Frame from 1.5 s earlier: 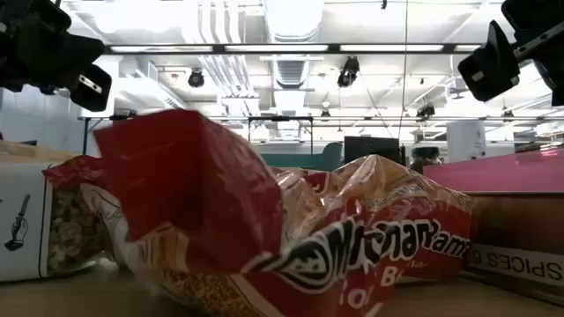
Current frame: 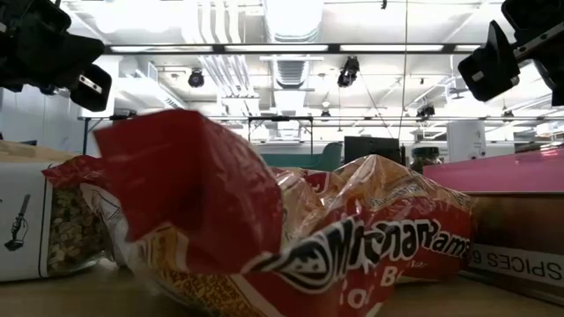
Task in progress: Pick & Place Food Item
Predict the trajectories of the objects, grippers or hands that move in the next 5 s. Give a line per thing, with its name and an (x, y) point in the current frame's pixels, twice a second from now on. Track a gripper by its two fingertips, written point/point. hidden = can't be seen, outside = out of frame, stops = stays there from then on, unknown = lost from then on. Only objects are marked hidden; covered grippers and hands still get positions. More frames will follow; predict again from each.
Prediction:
robot's left gripper: (100, 49)/(100, 49) (100, 49)/(100, 49) (100, 49)/(100, 49) (116, 48)/(116, 48) (134, 23)/(133, 23) (167, 7)/(167, 7) outside (178, 8)/(178, 8) (178, 13)/(178, 13) stops
robot's right gripper: outside/(496, 24) outside/(481, 7) outside/(431, 23) (410, 13)/(403, 60) (393, 2)/(387, 45) (385, 34)/(385, 70) (381, 42)/(385, 79) (394, 97)/(414, 114) (406, 122)/(427, 126) (412, 141)/(432, 147) (415, 157)/(433, 160)

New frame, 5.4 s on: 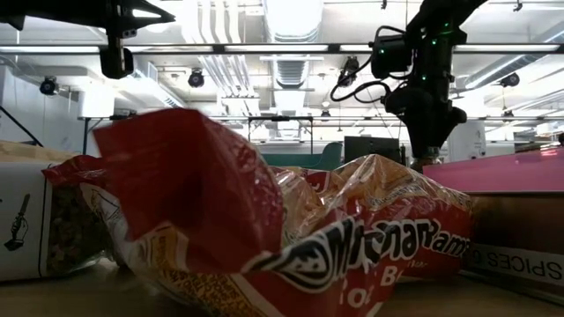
spice jar with green lid: (426, 178) (430, 174) (452, 153) (474, 131) (470, 147) (468, 167) (466, 172) (461, 174) stops
robot's right gripper: (417, 158)/(428, 160) (420, 151)/(430, 152) (439, 93)/(447, 99) (470, 73)/(477, 82) (456, 125)/(459, 128) (464, 147)/(467, 149) (453, 145)/(472, 148) (445, 147)/(468, 149) (440, 148)/(475, 151) (428, 127)/(459, 132) (406, 91)/(430, 101)

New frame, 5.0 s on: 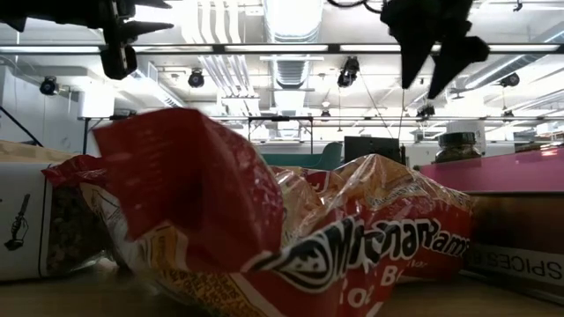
yellow ramen packet: hidden hidden hidden hidden hidden hidden (344, 164) (322, 96) (303, 107) (296, 133) (304, 152)
robot's left gripper: (173, 25)/(171, 7) (172, 38)/(170, 6) (171, 41)/(170, 9) (171, 42)/(169, 11) (170, 44)/(169, 12) (170, 45)/(169, 13) (169, 45)/(169, 14) (169, 46)/(170, 14) (171, 49)/(173, 19) stops
robot's right gripper: (402, 89)/(425, 99) (379, 115)/(379, 122) (376, 175)/(367, 169) (382, 201)/(370, 190) (377, 206)/(372, 200) (375, 199)/(375, 199) (368, 145)/(368, 145) (340, 59)/(340, 59) (306, 62)/(306, 63) (303, 115)/(303, 115) (309, 131)/(309, 131)

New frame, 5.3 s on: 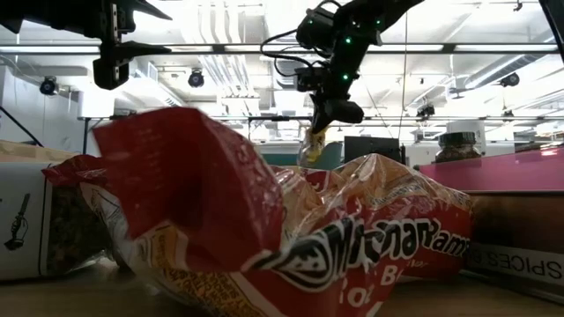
yellow ramen packet: (309, 156) (310, 160) (309, 162) (309, 163) (309, 165) (310, 165) (307, 170) (304, 176) stops
robot's left gripper: (171, 50)/(173, 20) (171, 50)/(173, 20) (171, 50)/(173, 20) (171, 50)/(173, 20) (171, 50)/(173, 20) (170, 53)/(172, 23) (171, 56)/(174, 27) (163, 63)/(169, 41) (169, 68)/(176, 46) (172, 75)/(180, 52) (170, 71)/(178, 48)
robot's right gripper: (314, 133)/(314, 133) (316, 138)/(315, 137) (319, 143)/(319, 143) (321, 146)/(321, 146) (331, 152)/(326, 147) (334, 144)/(330, 136) (329, 120)/(330, 115) (324, 72)/(333, 81) (329, 69)/(338, 80) (371, 122)/(393, 127) (377, 175)/(403, 178)

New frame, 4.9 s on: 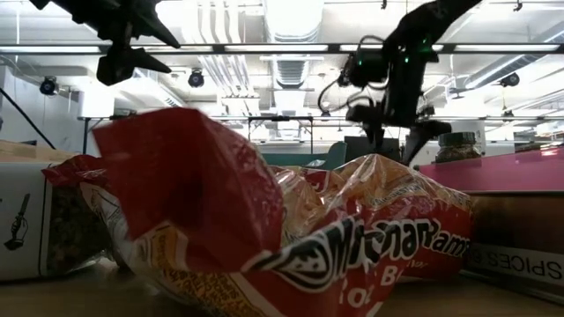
robot's right gripper: (375, 168)/(402, 172) (369, 185)/(395, 186) (376, 190)/(394, 190) (361, 173)/(371, 174) (387, 176)/(388, 177) (390, 175)/(381, 177) (392, 178)/(371, 178) (392, 194)/(372, 190) (395, 209)/(377, 205) (406, 210)/(388, 209) (400, 205)/(395, 205)

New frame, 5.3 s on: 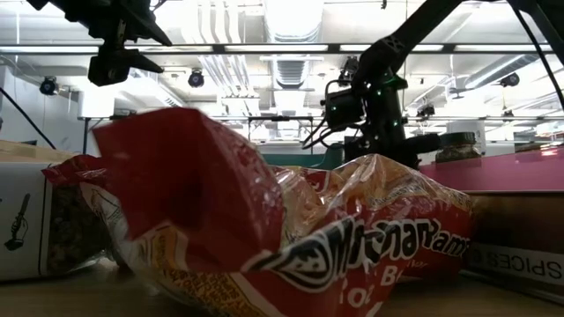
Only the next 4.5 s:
teal-handled utensil: hidden hidden hidden hidden hidden (386, 126) (328, 51) (271, 4) (250, 1) (246, 0)
robot's left gripper: (161, 72)/(169, 46) (161, 71)/(169, 46) (160, 70)/(169, 45) (160, 70)/(168, 44) (160, 70)/(168, 44) (170, 66)/(178, 40) (221, 45)/(225, 17) (257, 2)/outside (269, 2)/outside outside
robot's right gripper: (402, 202)/(396, 202) (412, 200)/(394, 200) (412, 210)/(403, 210) (407, 208)/(407, 208) (409, 187)/(408, 187) (388, 124)/(388, 124) (306, 16)/(306, 16) outside outside outside

